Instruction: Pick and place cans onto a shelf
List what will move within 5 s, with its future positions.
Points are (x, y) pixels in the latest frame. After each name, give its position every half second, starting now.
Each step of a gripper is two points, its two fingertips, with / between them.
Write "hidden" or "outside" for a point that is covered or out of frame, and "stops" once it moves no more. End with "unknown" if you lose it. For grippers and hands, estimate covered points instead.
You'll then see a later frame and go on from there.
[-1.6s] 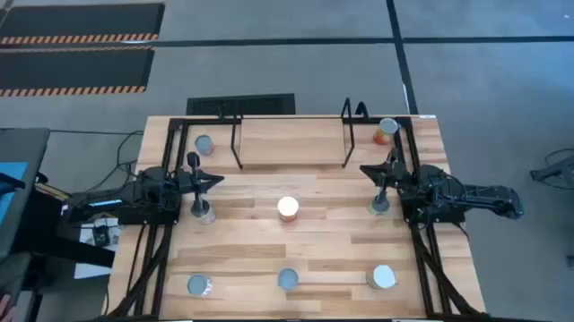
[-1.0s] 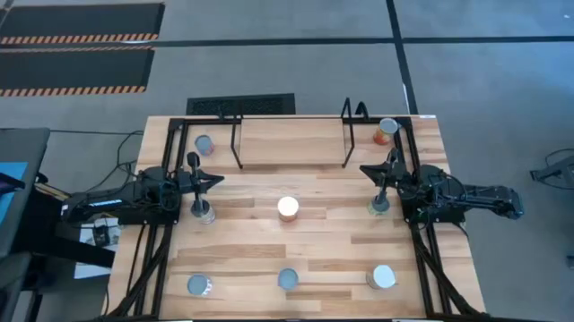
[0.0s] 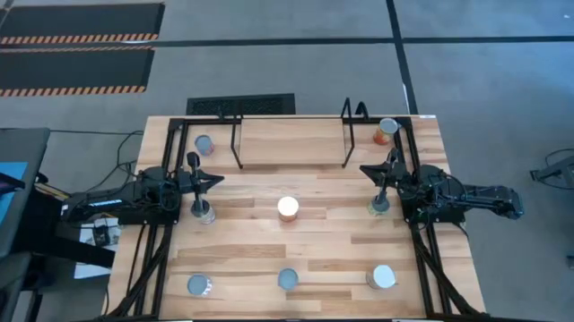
robot's left gripper: (225, 178)/(225, 178) (224, 174)/(224, 174) (222, 188)/(222, 188) (227, 198)/(227, 198) (210, 207)/(210, 209) (207, 207)/(211, 215) (208, 209)/(210, 212) (244, 202)/(244, 202) (229, 197)/(229, 197) (218, 213)/(219, 217) (215, 207)/(216, 211)

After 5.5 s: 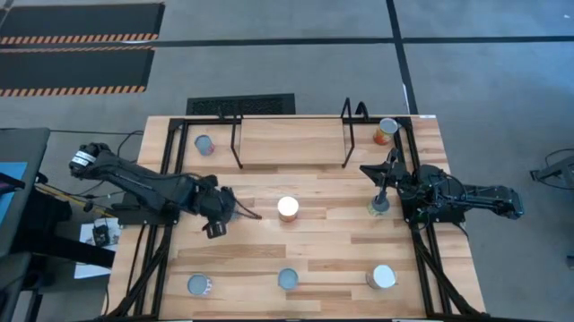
tall can with pale label: (228, 208) hidden hidden hidden hidden (263, 120) (263, 120) (263, 120) hidden (263, 120) (263, 120)
robot's left gripper: (226, 209)/(226, 209) (262, 169)/(262, 169) (262, 133)/(262, 133) (259, 125)/(259, 125) (263, 120)/(263, 120) (264, 122)/(264, 122) (266, 119)/(266, 119) (264, 117)/(266, 121) (283, 121)/(284, 122) (277, 167)/(277, 168) (247, 177)/(247, 178)

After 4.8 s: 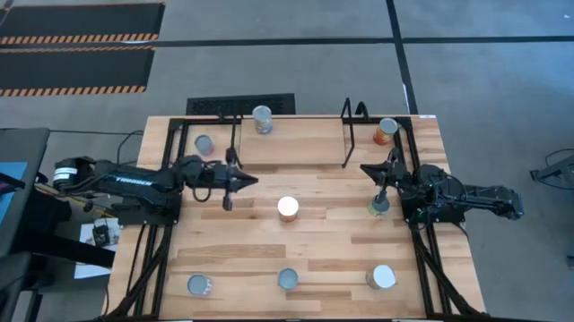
can with orange label: (288, 209) (288, 209) (288, 209) (288, 209) (288, 209) (288, 205) (286, 182) (284, 159) (284, 141) (285, 124) (285, 122)
robot's left gripper: (258, 180)/(258, 180) (240, 172)/(240, 172) (239, 164)/(239, 164) (239, 164)/(239, 165) (239, 165)/(239, 165) (240, 166)/(240, 166) (240, 163)/(240, 163) stops
robot's right gripper: (360, 167)/(361, 165) (369, 152)/(370, 150) (370, 135)/(371, 135) (333, 155)/(333, 155) (297, 198)/(297, 191) (295, 218)/(292, 209) (289, 210)/(288, 210) (279, 170)/(279, 170) (283, 138)/(283, 138) (283, 125)/(283, 125) (283, 123)/(283, 123)

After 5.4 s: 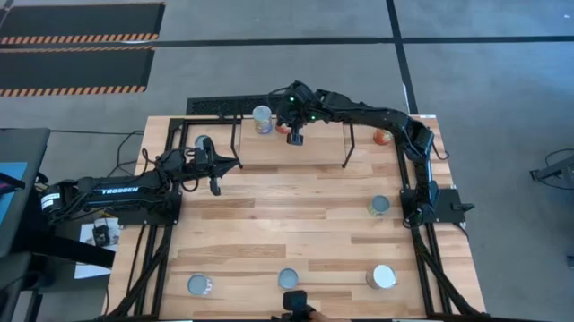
robot's right gripper: (282, 122)/(282, 122) (282, 125)/(282, 125) (281, 126)/(281, 123) (277, 118)/(278, 110) (275, 134)/(275, 133) (283, 175)/(283, 175) (329, 212)/(330, 209) (370, 210)/(379, 204) (370, 208)/(375, 205) (328, 207)/(329, 206) (296, 158)/(296, 157)

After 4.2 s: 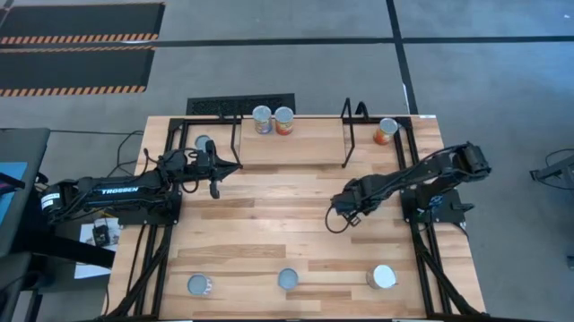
robot's left gripper: (241, 165)/(241, 166) (240, 165)/(241, 165) (240, 163)/(241, 163) (240, 162)/(241, 163) (240, 162)/(241, 163) (240, 162)/(241, 163) (240, 163)/(241, 163) (241, 164)/(241, 164) (245, 185)/(245, 185) (238, 204)/(238, 205) (229, 242)/(229, 242)
robot's right gripper: (364, 206)/(365, 206) (305, 190)/(305, 190) (298, 144)/(298, 144) (306, 133)/(306, 132) (303, 132)/(304, 132) (300, 130)/(301, 127) (300, 124)/(302, 120) (284, 156)/(284, 156) (291, 189)/(291, 189) (320, 185)/(320, 185) (325, 186)/(325, 186)

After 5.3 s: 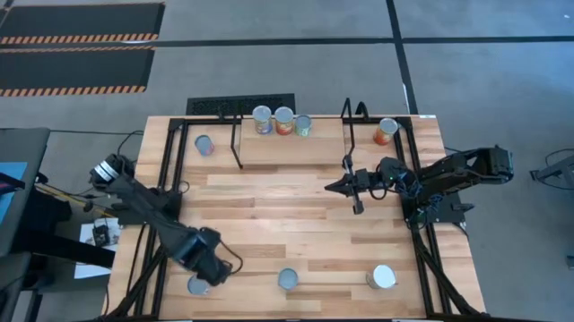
can with white and pink label: (200, 285) hidden hidden hidden (281, 182) (289, 182) (297, 183) stops
robot's left gripper: (206, 268)/(206, 268) (200, 282)/(208, 284) (205, 282)/(209, 283) (238, 228)/(239, 228) (281, 179)/(281, 180) (289, 179)/(289, 179) (298, 186)/(298, 186) (296, 190)/(296, 192) (295, 183)/(295, 187) (284, 185)/(284, 186) (250, 179)/(250, 179)
robot's right gripper: (325, 187)/(325, 187) (326, 186)/(326, 186) (326, 187)/(326, 187) (326, 187)/(326, 187) (325, 187)/(325, 187) (325, 185)/(325, 185) (324, 186)/(324, 186) (324, 186)/(324, 186) (324, 187)/(324, 186) (323, 187)/(323, 187) (309, 190)/(309, 187)

